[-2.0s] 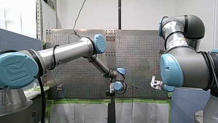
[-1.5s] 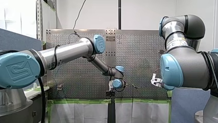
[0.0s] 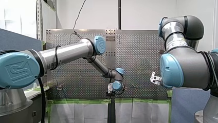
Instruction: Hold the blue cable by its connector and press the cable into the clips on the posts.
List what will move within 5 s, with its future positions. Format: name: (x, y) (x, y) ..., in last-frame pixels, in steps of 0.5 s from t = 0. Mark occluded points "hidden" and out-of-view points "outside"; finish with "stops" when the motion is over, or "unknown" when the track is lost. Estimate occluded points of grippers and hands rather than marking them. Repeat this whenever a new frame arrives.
robot's left gripper: (123, 88) (127, 91) (130, 88) (134, 88) (134, 90) (133, 89) (134, 89) (134, 89) (133, 89) (133, 86) (135, 81)

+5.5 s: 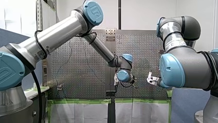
robot's left gripper: (133, 79) (129, 75) (124, 71) (118, 64) (114, 60) (111, 57) (107, 52) (103, 58) (101, 67) stops
robot's right gripper: (153, 81) (153, 81) (152, 81) (152, 81) (151, 81) (151, 80) (152, 78) (147, 72) (145, 67) stops

